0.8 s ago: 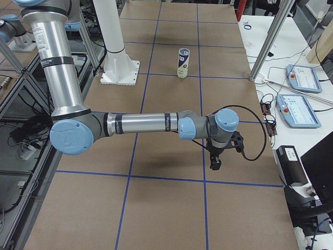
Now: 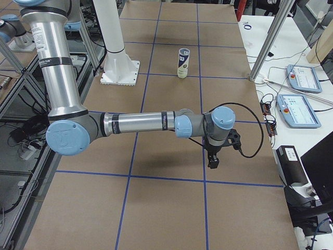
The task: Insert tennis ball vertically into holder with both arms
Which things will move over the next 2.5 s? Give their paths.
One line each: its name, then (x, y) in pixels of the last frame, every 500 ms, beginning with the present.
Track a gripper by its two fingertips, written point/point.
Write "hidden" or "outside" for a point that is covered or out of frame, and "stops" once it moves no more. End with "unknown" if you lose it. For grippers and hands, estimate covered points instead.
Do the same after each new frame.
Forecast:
robot's right gripper: (206, 149)/(210, 166) (205, 149)/(209, 166) (201, 153)/(206, 170) (197, 155)/(202, 172) (195, 154)/(200, 171) (196, 152)/(200, 169)

